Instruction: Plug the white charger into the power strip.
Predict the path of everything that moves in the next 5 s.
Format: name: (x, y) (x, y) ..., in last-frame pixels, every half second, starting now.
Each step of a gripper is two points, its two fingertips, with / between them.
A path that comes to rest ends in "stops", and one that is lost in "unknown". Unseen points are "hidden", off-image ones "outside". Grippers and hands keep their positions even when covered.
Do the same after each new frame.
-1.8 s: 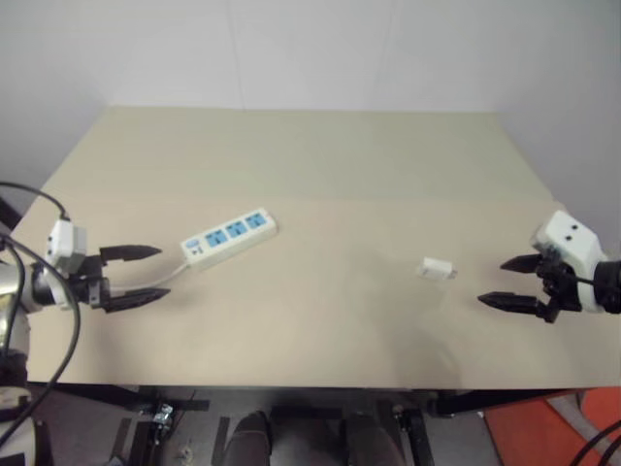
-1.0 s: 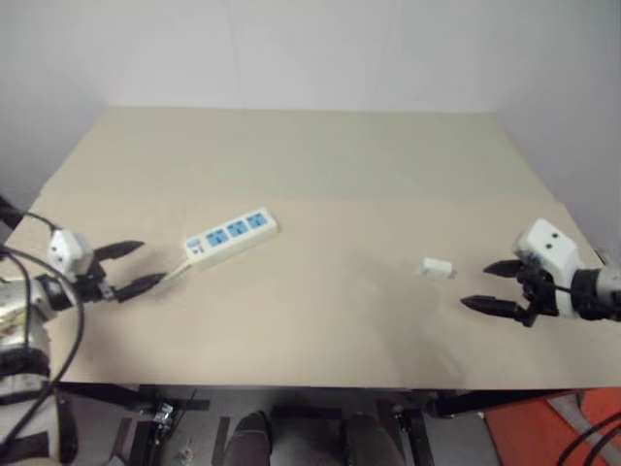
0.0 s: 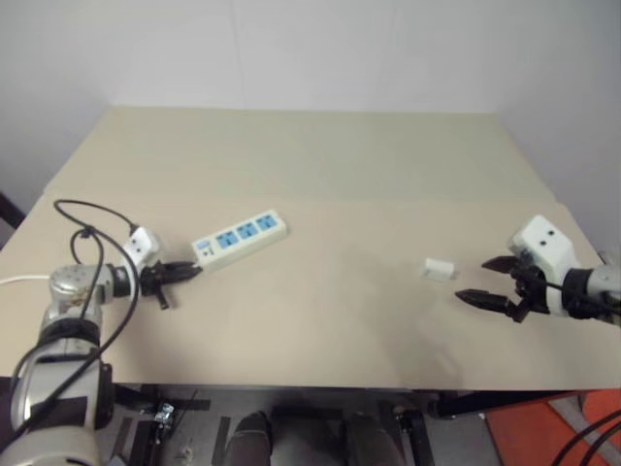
white power strip: (240, 240) (278, 238) (305, 235) (303, 234) (302, 234) (301, 234) (302, 238) (304, 245) (303, 243) stops
left gripper: (196, 263)/(203, 269) (234, 254)/(241, 267) (261, 245)/(271, 270) (251, 227)/(264, 257) (247, 216)/(263, 247) (257, 223)/(273, 251) (265, 233)/(279, 262) (269, 238)/(280, 268) stops
right gripper: (480, 265)/(454, 293) (477, 267)/(450, 294) (475, 267)/(447, 294) (473, 265)/(446, 291) (474, 268)/(447, 295) (476, 274)/(449, 300) (475, 273)/(447, 299) (470, 273)/(441, 299) (469, 274)/(441, 300) (469, 276)/(441, 302) (463, 279)/(436, 304)

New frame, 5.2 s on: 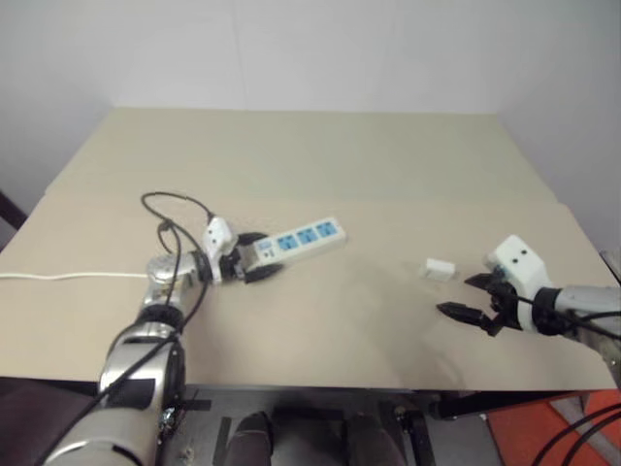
white power strip: (299, 242) (297, 244) (297, 243) (297, 243) (314, 272) (312, 275) (312, 275) (313, 276) (314, 283) (315, 289) (314, 291)
white charger: (440, 270) (439, 270) (439, 270) (438, 269) (440, 269) (438, 269) (437, 269) (425, 267) (370, 260) (314, 253) (291, 256)
left gripper: (269, 235)/(284, 265) (262, 240)/(278, 271) (261, 241)/(275, 265) (261, 241)/(275, 265) (274, 258)/(281, 290) (274, 260)/(278, 292) (274, 260)/(278, 292) (275, 261)/(278, 293) (276, 266)/(278, 299) (276, 270)/(278, 305) (276, 272)/(277, 307)
right gripper: (463, 281)/(436, 306) (465, 280)/(438, 305) (467, 279)/(439, 304) (466, 277)/(439, 304) (426, 238)/(420, 276) (425, 246)/(429, 279) (419, 249)/(423, 281) (413, 252)/(412, 274) (357, 245)/(356, 264) (301, 238)/(300, 254) (278, 243)/(276, 256)

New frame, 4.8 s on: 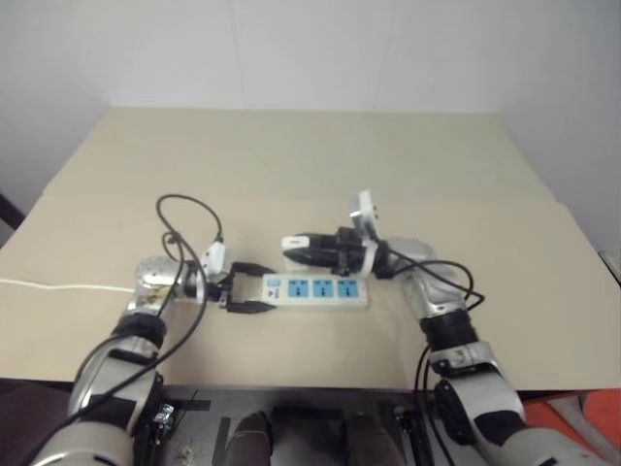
white charger: (297, 252) (281, 261) (294, 265) (296, 268) (298, 271) stops
left gripper: (277, 272)/(278, 307) (276, 272)/(277, 307) (275, 274)/(275, 308) (275, 274)/(275, 309) (276, 274)/(277, 309) (277, 275)/(278, 309) (275, 275)/(276, 309) (274, 276)/(274, 310) (272, 277)/(272, 313) (264, 259)/(263, 300) (220, 252)/(221, 295)
right gripper: (284, 239)/(282, 252) (270, 249)/(267, 261) (283, 252)/(280, 265) (286, 256)/(283, 269) (288, 259)/(286, 275) (288, 262)/(286, 279) (289, 263)/(286, 280) (302, 258)/(297, 284) (321, 258)/(317, 294) (347, 258)/(343, 296) (401, 259)/(398, 300)

